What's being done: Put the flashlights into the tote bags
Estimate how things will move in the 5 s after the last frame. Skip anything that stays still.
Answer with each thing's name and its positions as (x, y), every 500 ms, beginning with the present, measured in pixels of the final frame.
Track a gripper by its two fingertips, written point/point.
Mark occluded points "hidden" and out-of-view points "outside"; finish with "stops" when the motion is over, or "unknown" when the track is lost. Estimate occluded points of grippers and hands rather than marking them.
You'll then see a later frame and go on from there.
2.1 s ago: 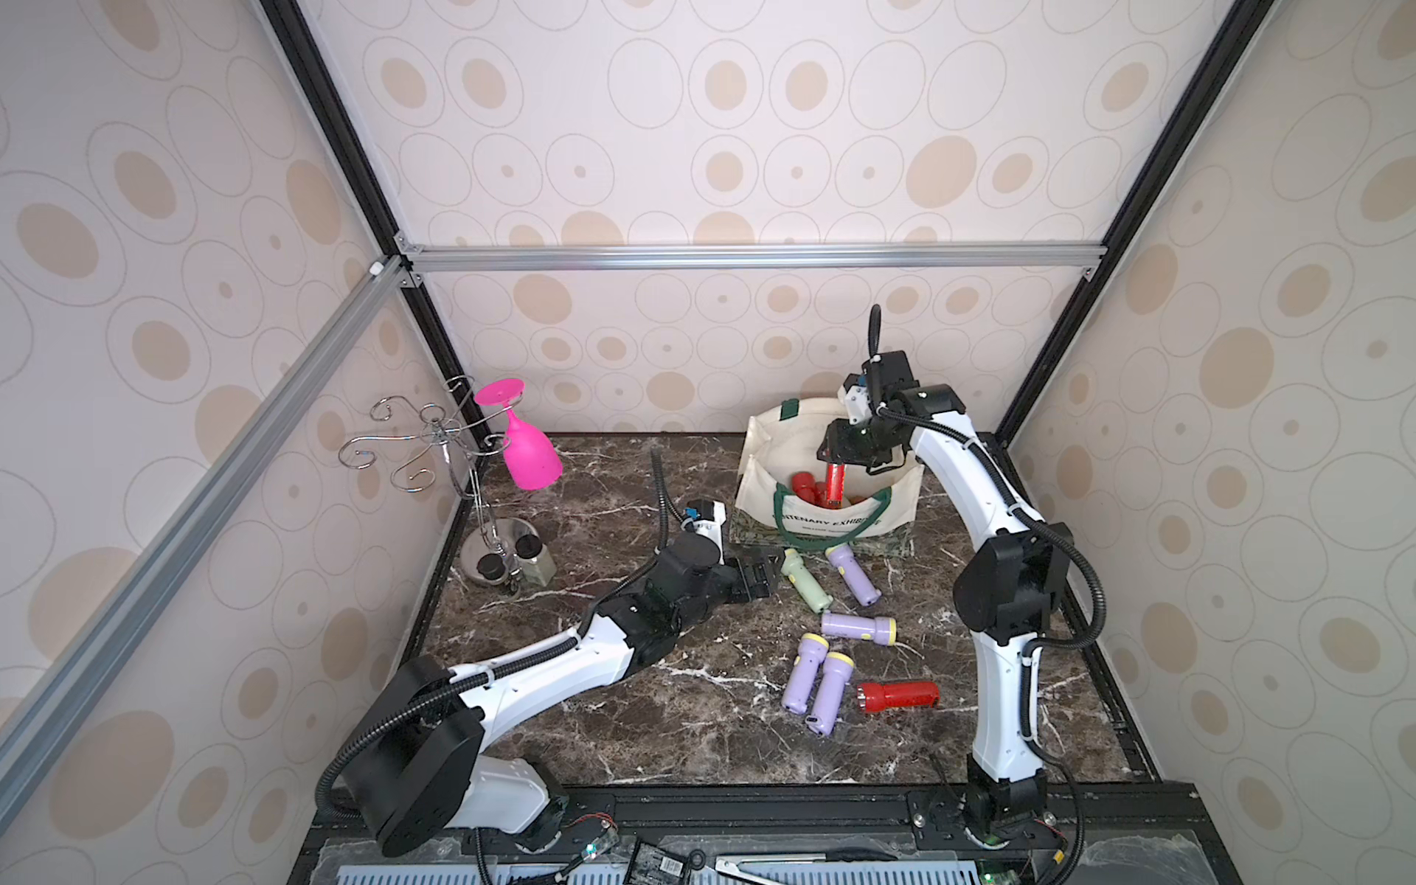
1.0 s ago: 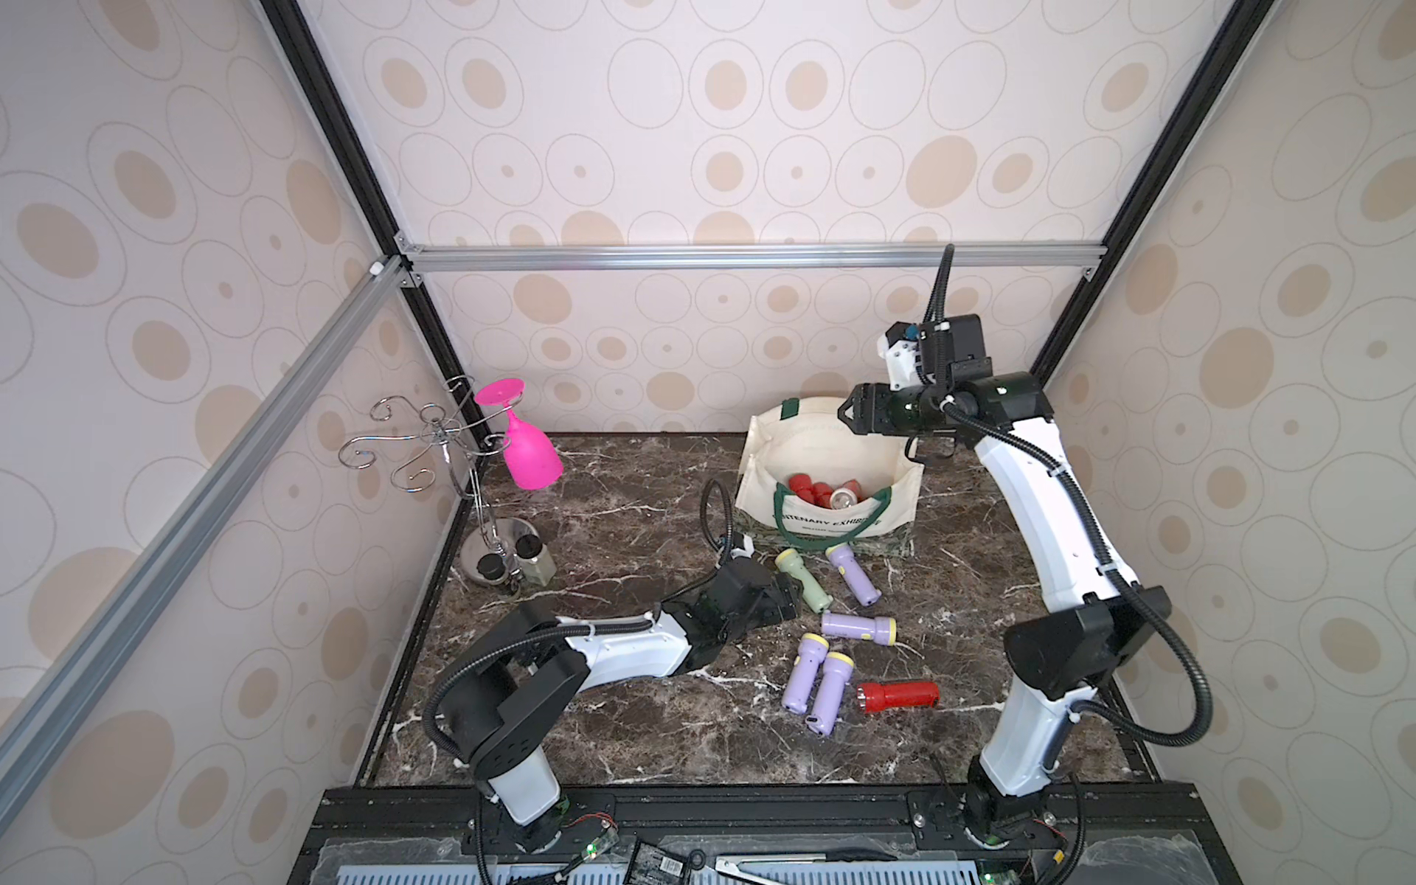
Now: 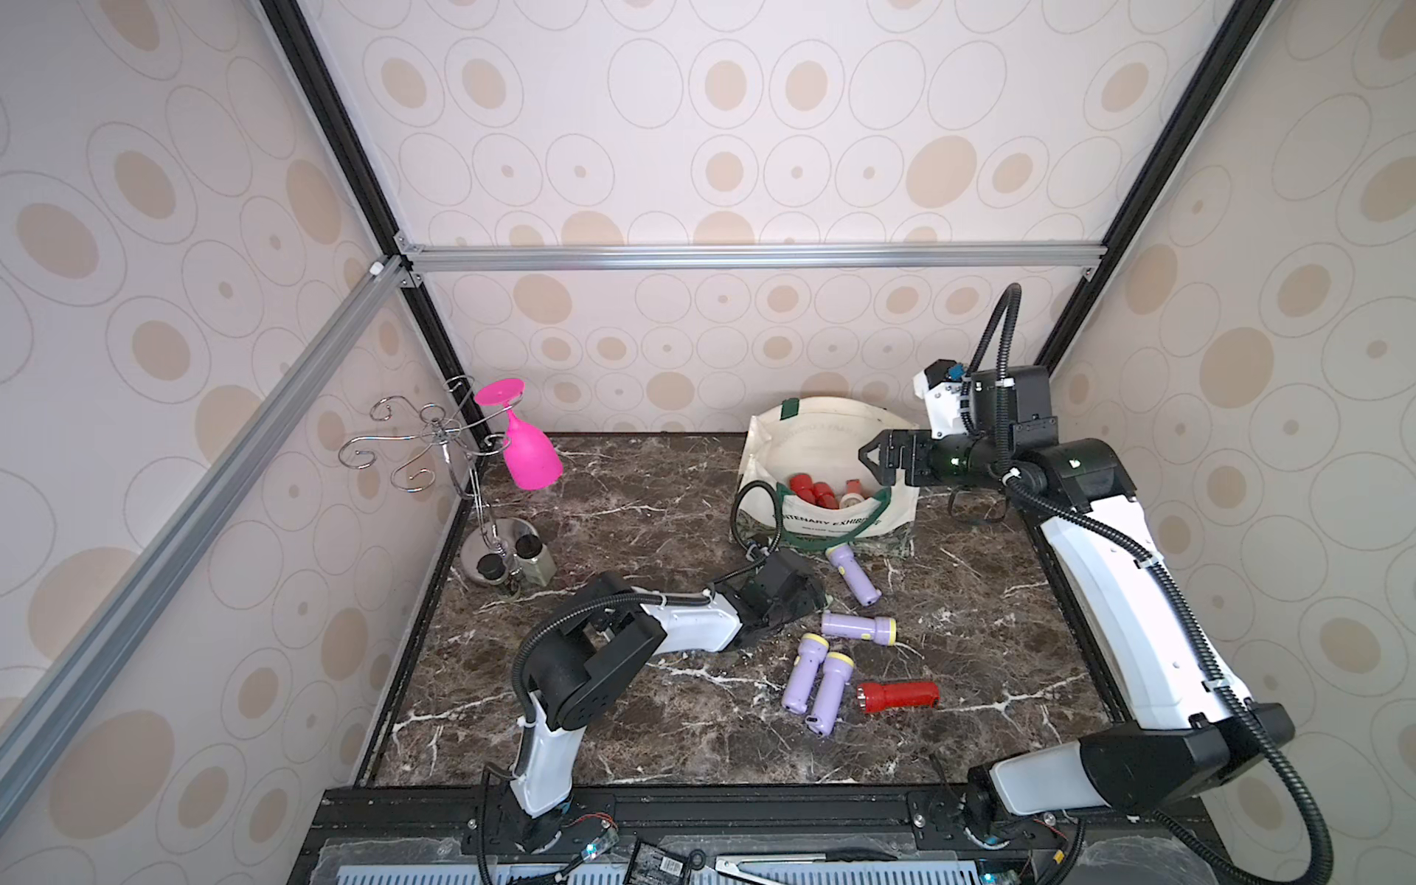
pale green flashlight: hidden hidden hidden hidden (763, 582) (768, 551) (784, 548) (800, 545) (805, 544) (814, 540) (839, 513)
left gripper: (810, 575)/(825, 600) (810, 580)/(830, 595) (809, 580)/(828, 591) (808, 580)/(825, 589) (774, 591)/(792, 608) (777, 571)/(783, 586) (791, 567)/(796, 582) (805, 563)/(809, 578) (810, 562)/(814, 577) (819, 558)/(819, 582) (823, 562)/(821, 595)
right gripper: (856, 451)/(867, 469) (856, 451)/(867, 469) (856, 451)/(867, 469) (856, 451)/(867, 469) (852, 465)/(863, 482) (830, 500)/(836, 518) (811, 505)/(816, 521) (792, 510)/(796, 524) (788, 511)/(792, 524) (796, 507)/(801, 520) (819, 474)/(825, 489)

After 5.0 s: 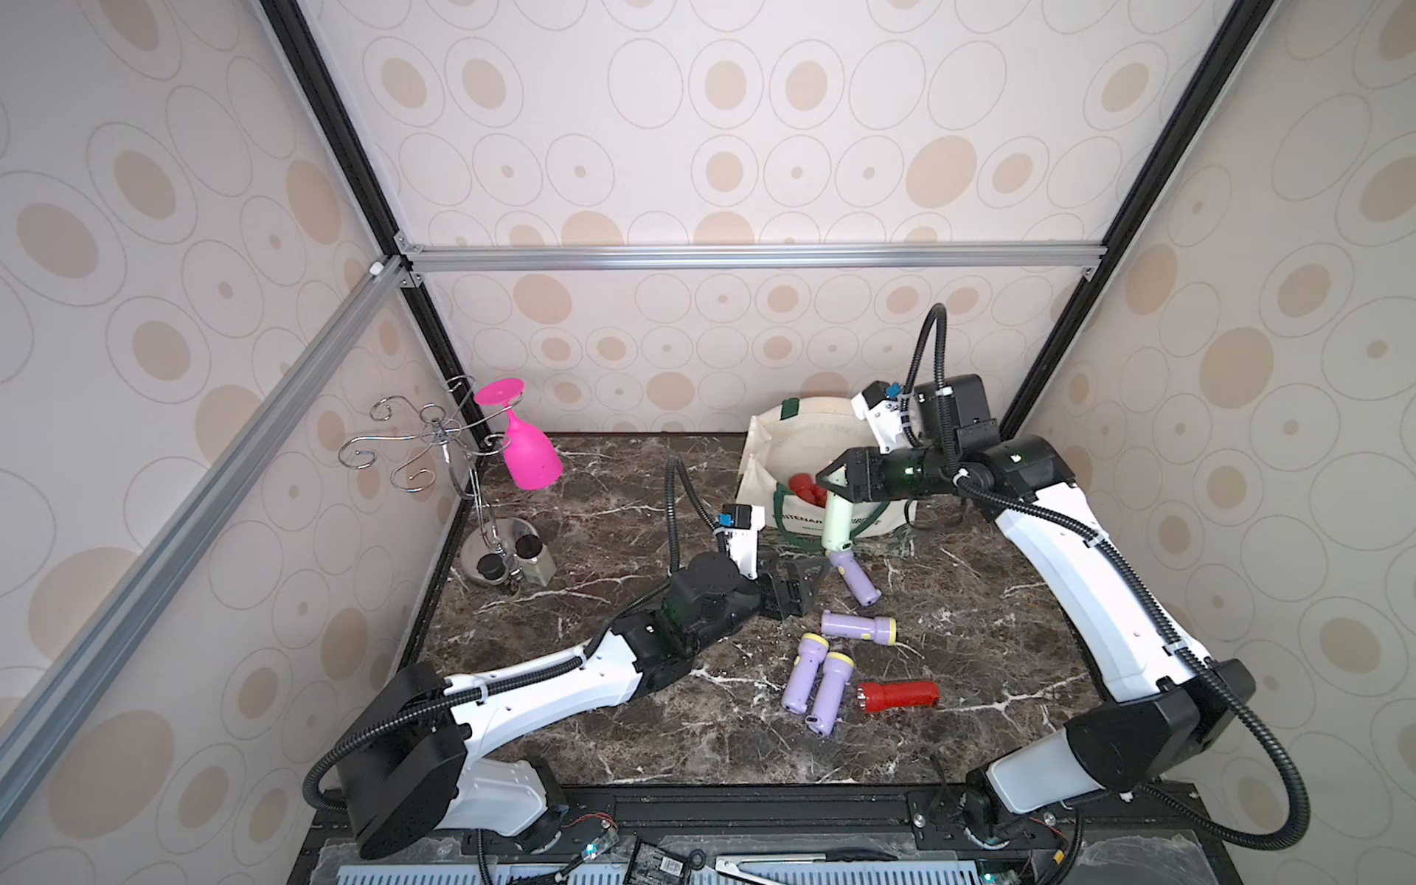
pale green flashlight: (839, 513) (841, 481) (840, 456) (828, 458) (826, 470) (820, 480) (808, 487) stops
left gripper: (823, 562)/(821, 595) (822, 568)/(820, 603) (821, 574)/(818, 609) (819, 581)/(817, 614) (819, 586)/(817, 620) (823, 594)/(819, 629) (822, 614)/(823, 647) (814, 644)/(828, 673) (796, 675)/(821, 695) (790, 686)/(816, 701) (791, 674)/(813, 689)
right gripper: (819, 473)/(825, 489) (822, 442)/(829, 456) (823, 418)/(830, 431) (812, 427)/(819, 441) (808, 440)/(816, 454) (811, 433)/(817, 448) (819, 418)/(826, 436) (836, 434)/(843, 451) (845, 487)/(854, 504) (847, 516)/(856, 533) (844, 517)/(852, 534)

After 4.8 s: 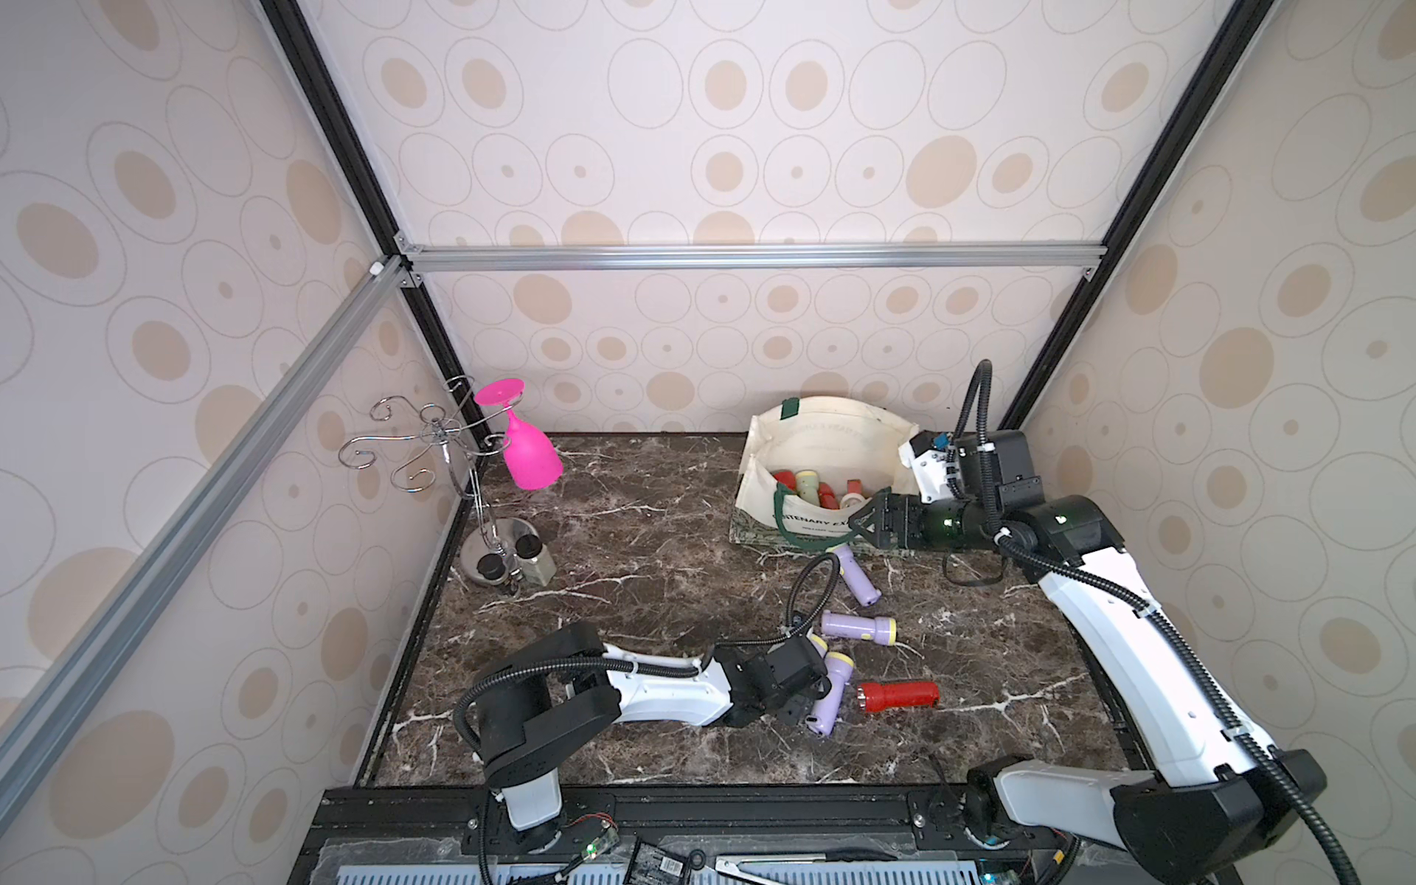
purple flashlight: (805, 673) (803, 636) (802, 599) (808, 575) (815, 569) (822, 555) (843, 520) (835, 471) (826, 468) (823, 482) (830, 487)
left gripper: (790, 686)/(814, 699) (794, 652)/(810, 668) (797, 618)/(807, 637) (811, 593)/(816, 613) (821, 585)/(825, 605) (829, 574)/(835, 598) (847, 577)/(843, 615) (838, 591)/(833, 629) (827, 601)/(824, 636) (825, 606)/(823, 643) (827, 618)/(824, 655)
right gripper: (847, 516)/(856, 533) (836, 519)/(845, 537) (825, 523)/(833, 541) (808, 524)/(815, 539) (804, 529)/(809, 542) (807, 522)/(813, 535) (830, 482)/(836, 496) (822, 435)/(829, 449) (809, 437)/(818, 450) (804, 457)/(813, 471) (808, 422)/(817, 438)

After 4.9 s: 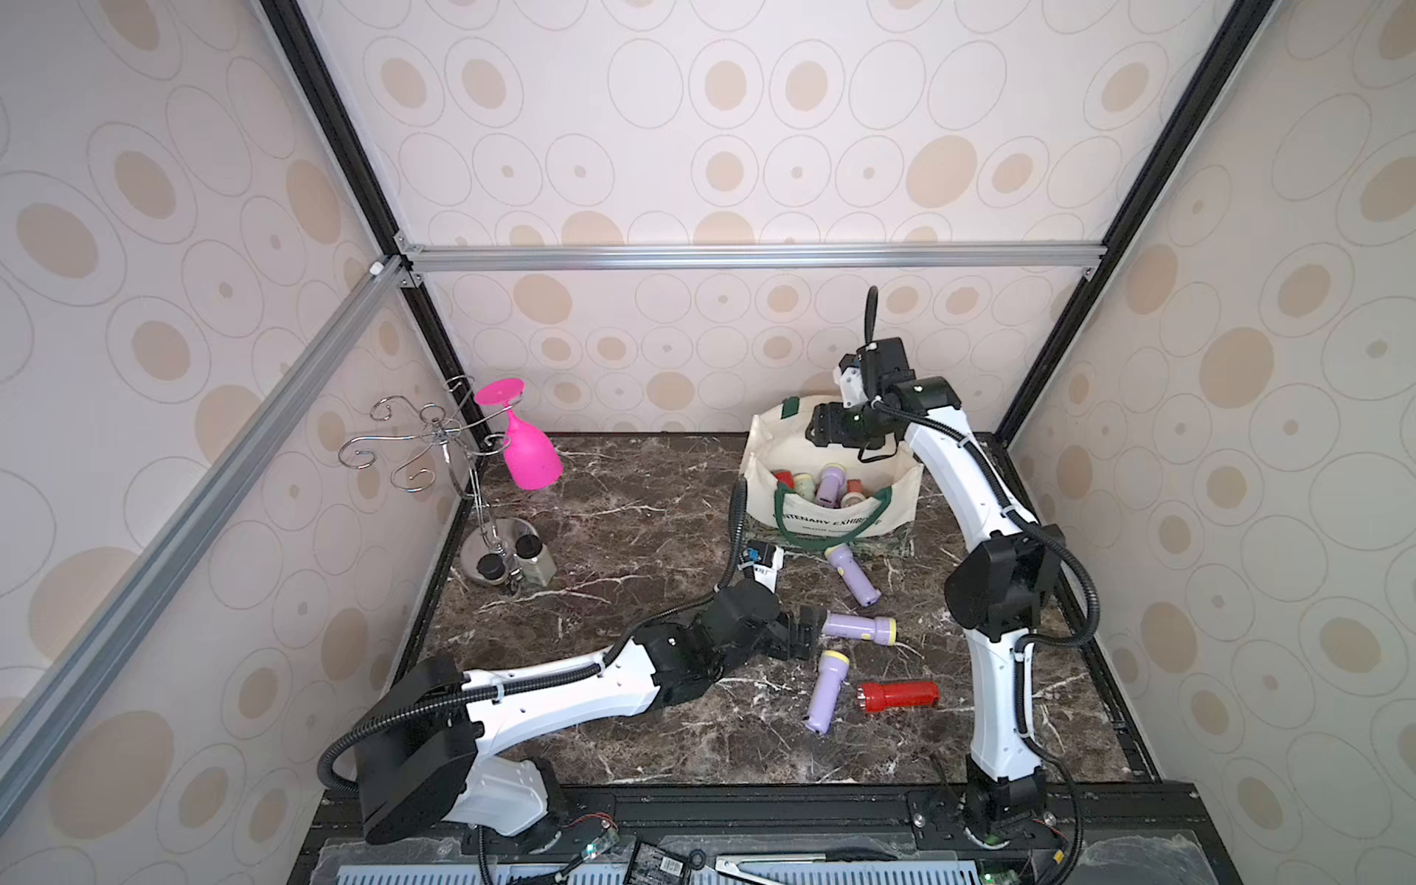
purple flashlight: (828, 693) (828, 693) (828, 693) hidden hidden hidden (823, 566) (831, 562) (836, 558) (840, 539) (844, 502)
left gripper: (828, 613)/(823, 650) (825, 648)/(832, 684) (823, 681)/(845, 705) (818, 695)/(843, 717) (816, 699)/(843, 717) (814, 695)/(841, 710) (825, 611)/(834, 628) (840, 579)/(843, 597) (848, 574)/(849, 593) (851, 579)/(846, 610) (847, 592)/(839, 631)
right gripper: (803, 427)/(812, 442) (839, 389)/(847, 407) (859, 459)/(867, 477) (875, 501)/(884, 518) (883, 522)/(892, 540) (878, 535)/(887, 553) (854, 532)/(861, 551) (834, 525)/(841, 541) (826, 527)/(833, 542) (830, 507)/(837, 522) (833, 468)/(840, 482)

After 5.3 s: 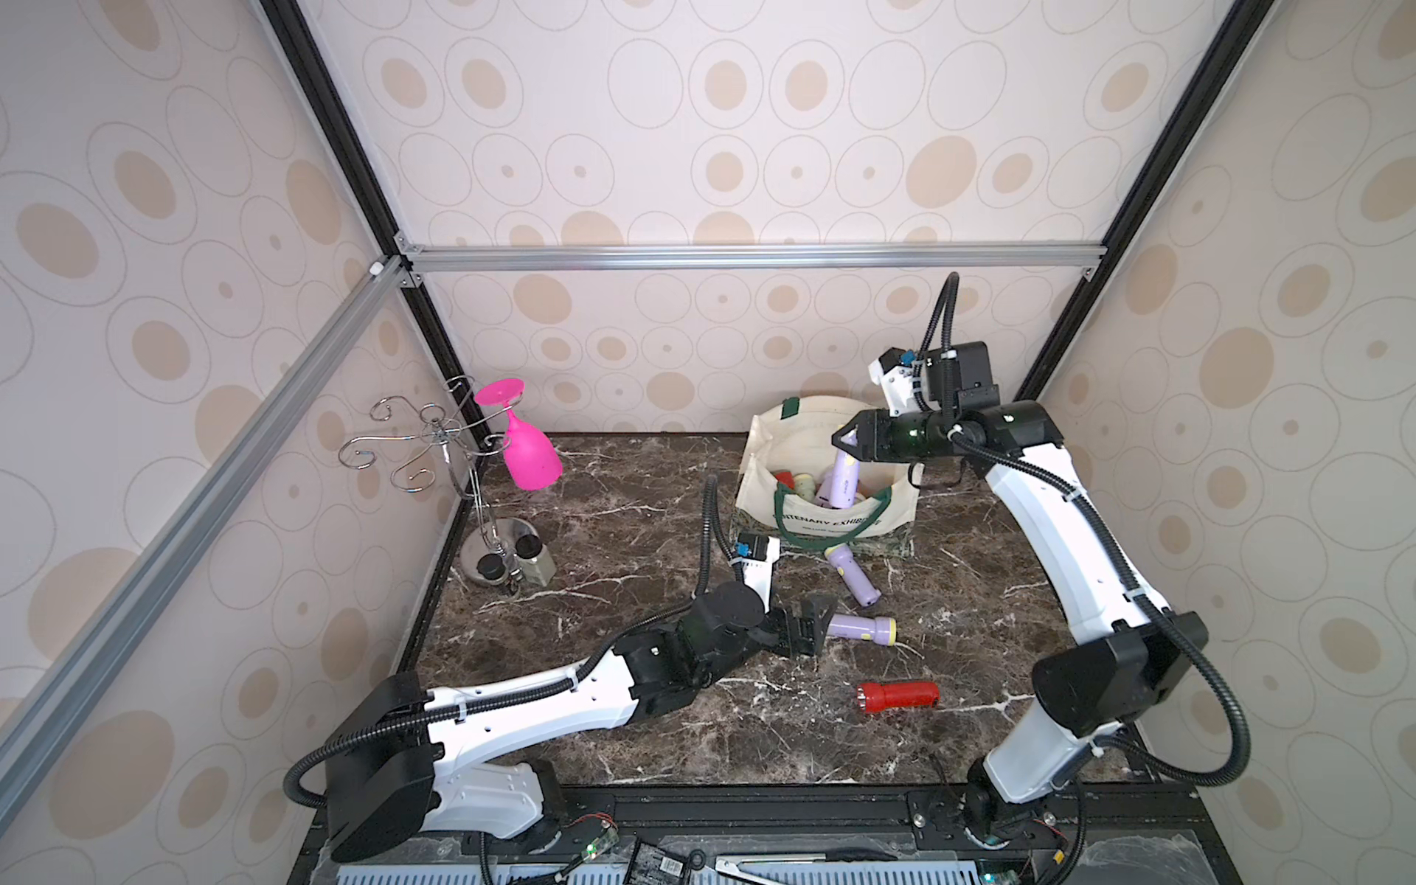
left gripper: (839, 604)/(832, 642) (840, 612)/(833, 650) (844, 617)/(835, 655) (846, 624)/(836, 662) (859, 631)/(842, 669) (875, 625)/(852, 664) (872, 621)/(851, 656) (863, 621)/(846, 654) (849, 630)/(836, 663) (846, 640)/(835, 671) (843, 640)/(831, 671)
right gripper: (832, 436)/(839, 449) (821, 429)/(829, 442) (814, 437)/(823, 451) (813, 418)/(821, 435) (828, 417)/(835, 435) (872, 465)/(878, 484) (889, 493)/(897, 512) (892, 506)/(901, 524) stops

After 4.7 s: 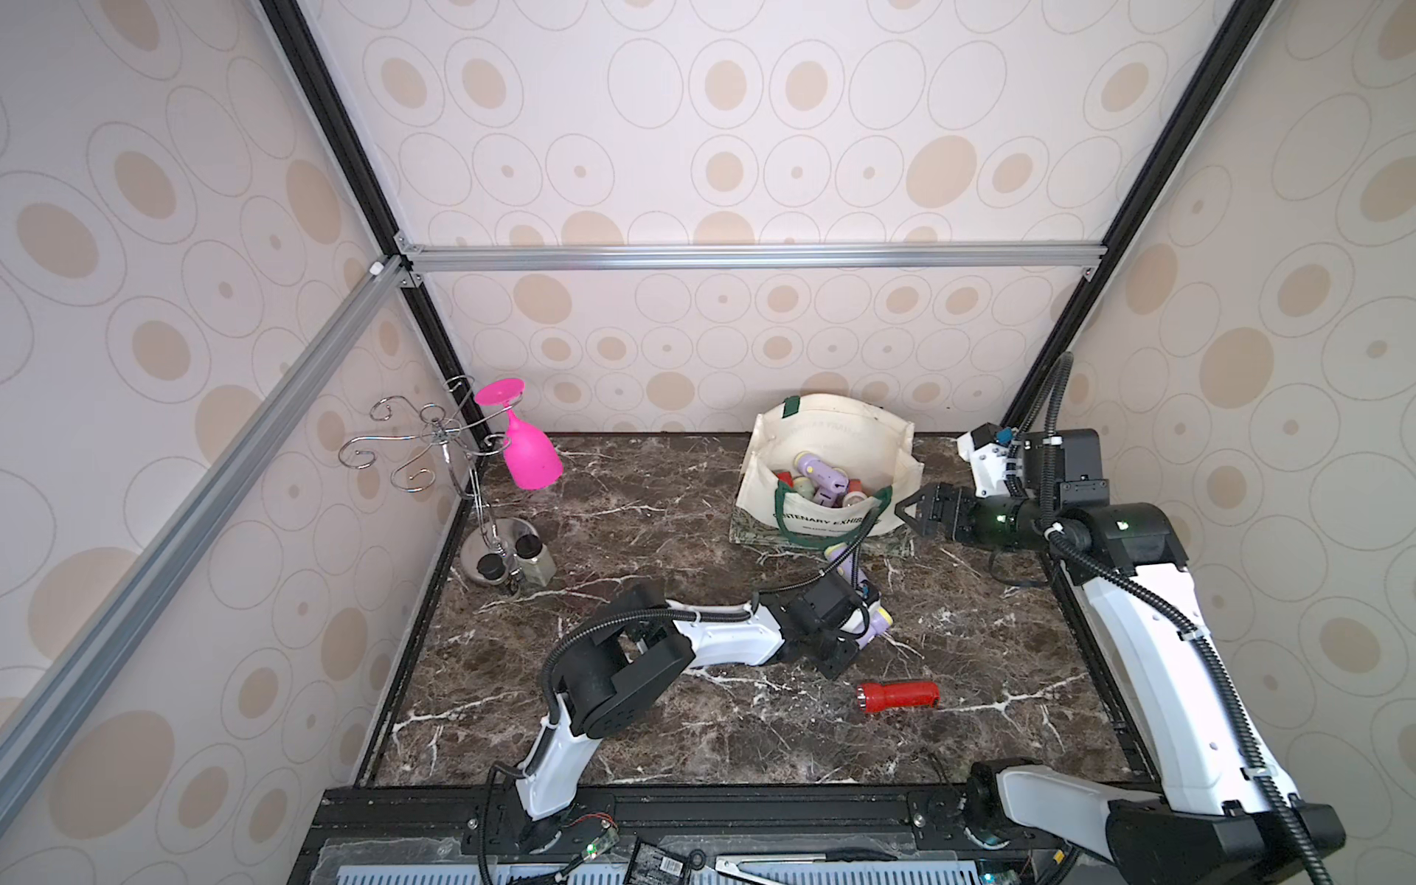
purple flashlight: (863, 633) (850, 622) (854, 571) (848, 553) (842, 535) (841, 529) (844, 502) (838, 465) (828, 451) (830, 471) (832, 473)
left gripper: (850, 642)/(839, 673) (836, 639)/(825, 670) (850, 595)/(839, 619) (850, 576)/(843, 599) (850, 557)/(847, 579) (853, 555)/(847, 581) (845, 561)/(837, 598) (824, 572)/(816, 611) (812, 582)/(808, 619) stops
right gripper: (894, 504)/(903, 522) (894, 504)/(903, 522) (863, 496)/(872, 516) (846, 497)/(854, 515) (829, 498)/(836, 514) (825, 496)/(832, 512) (827, 467)/(834, 481) (822, 428)/(828, 441) (812, 418)/(819, 431) (812, 440)/(821, 454) (812, 440)/(821, 456)

